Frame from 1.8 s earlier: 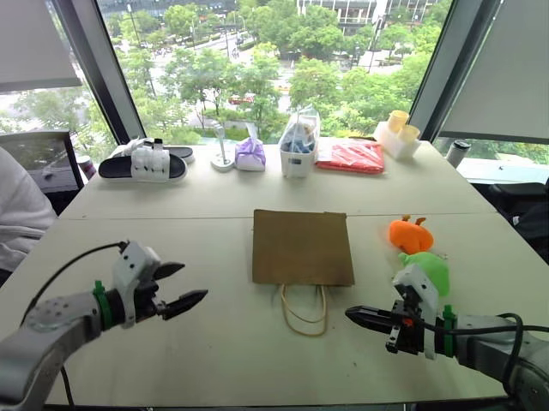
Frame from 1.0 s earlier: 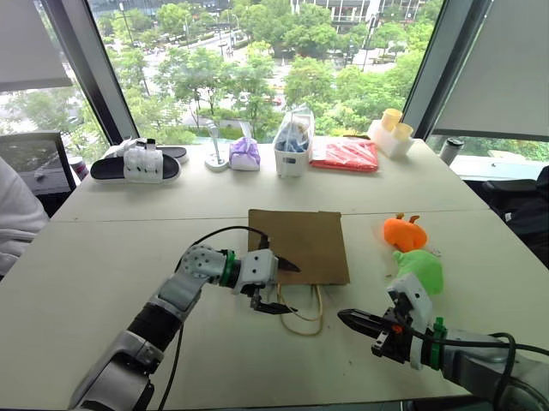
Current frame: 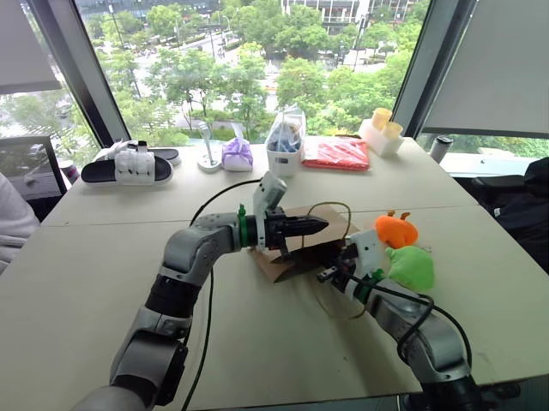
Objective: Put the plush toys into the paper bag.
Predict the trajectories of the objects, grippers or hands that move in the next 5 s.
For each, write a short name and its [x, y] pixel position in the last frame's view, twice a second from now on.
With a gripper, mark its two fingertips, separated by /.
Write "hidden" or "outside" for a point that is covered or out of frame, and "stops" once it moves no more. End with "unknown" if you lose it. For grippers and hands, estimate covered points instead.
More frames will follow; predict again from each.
brown paper bag: [304, 244] [275, 257] [261, 268] [261, 268] [258, 255] [255, 251] [257, 248] [260, 248] [266, 252] [266, 257] [263, 256]
green plush toy: [411, 267] [406, 265] [406, 265] [406, 265] [406, 265] [406, 265] [401, 265] [372, 253] [325, 249] [297, 254] hidden
left gripper: [327, 222]/[329, 224] [328, 208]/[329, 210] [328, 226]/[329, 229] [335, 247]/[337, 251] [323, 232]/[325, 235] [313, 224]/[315, 228] [313, 224]/[315, 227] [314, 216]/[316, 220] [325, 215]/[326, 218] [331, 220]/[331, 223] [323, 217]/[324, 220]
right gripper: [307, 251]/[312, 247] [266, 258]/[271, 253] [249, 261]/[255, 256] [249, 262]/[255, 256] [271, 254]/[277, 250] [354, 241]/[376, 239] [386, 250]/[406, 246] [356, 251]/[369, 246] [309, 248]/[319, 243] [281, 256]/[287, 243] [324, 226]/[344, 217]

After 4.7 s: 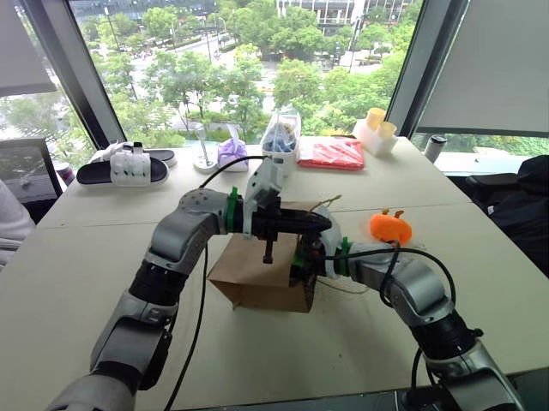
brown paper bag: [264, 259] [262, 253] [263, 252] [264, 251] [267, 252] [272, 255] [278, 259] [300, 245] [304, 239] [310, 242] [317, 243]
green plush toy: [291, 255] hidden hidden hidden hidden hidden hidden hidden [314, 235] [316, 239] [317, 241]
orange plush toy: [390, 229] [390, 229] [388, 228] [382, 220] [361, 191] hidden hidden [287, 250] [291, 245] [293, 250] [294, 253]
left gripper: [330, 222]/[331, 225] [318, 214]/[319, 217] [315, 207]/[316, 210] [314, 204]/[315, 206] [318, 207]/[319, 210] [328, 207]/[330, 211] [339, 208]/[340, 212] [335, 203]/[336, 206] [332, 202]/[333, 205] [336, 202]/[338, 204] [338, 195]/[340, 198]
right gripper: [274, 259]/[280, 241] [357, 203]/[387, 200] [369, 215]/[390, 212] [371, 215]/[387, 210] [340, 193]/[353, 183] [301, 226]/[310, 216] [261, 259]/[266, 249] [264, 247]/[270, 237] [303, 248]/[313, 215] [333, 283]/[352, 267] [358, 283]/[371, 280]

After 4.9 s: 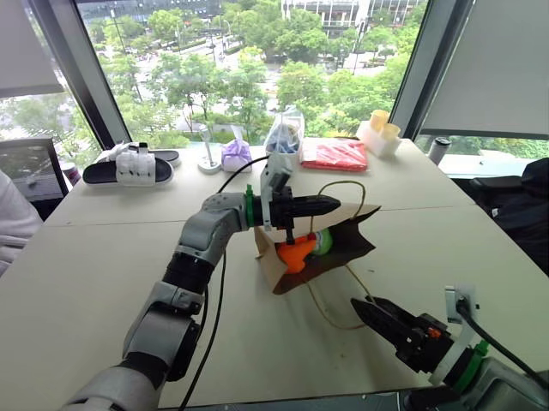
brown paper bag: [313, 244] [335, 239] [337, 232] [326, 224] [323, 223] [325, 222] [323, 222] [321, 222] [320, 226] [322, 227] [329, 233]
left gripper: [339, 201]/[341, 204] [335, 172]/[337, 174] [320, 157]/[322, 159] [305, 182]/[309, 184] [278, 195]/[291, 205] [273, 207]/[291, 224] [282, 218]/[299, 243] [260, 202]/[277, 223] [293, 216]/[312, 241] [301, 222]/[321, 248] [304, 230]/[310, 236]
right gripper: [351, 299]/[365, 296] [386, 219]/[395, 217] [407, 167]/[411, 165] [382, 191]/[387, 190] [345, 218]/[361, 219] [322, 240]/[332, 239] [309, 235]/[314, 234] [313, 235]/[318, 234] [312, 234]/[317, 233] [307, 231]/[312, 229] [321, 226]/[325, 224]

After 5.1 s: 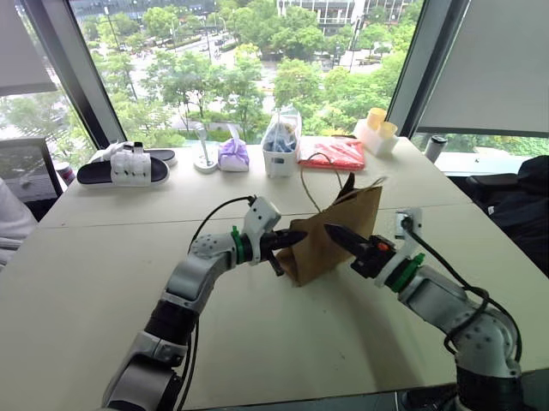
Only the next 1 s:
brown paper bag: [330, 235] [352, 249] [342, 265]
left gripper: [305, 231]/[308, 234] [308, 231]/[310, 235] [297, 236]/[303, 265]
right gripper: [323, 225]/[328, 223] [379, 264]/[383, 263] [370, 284]/[374, 283]

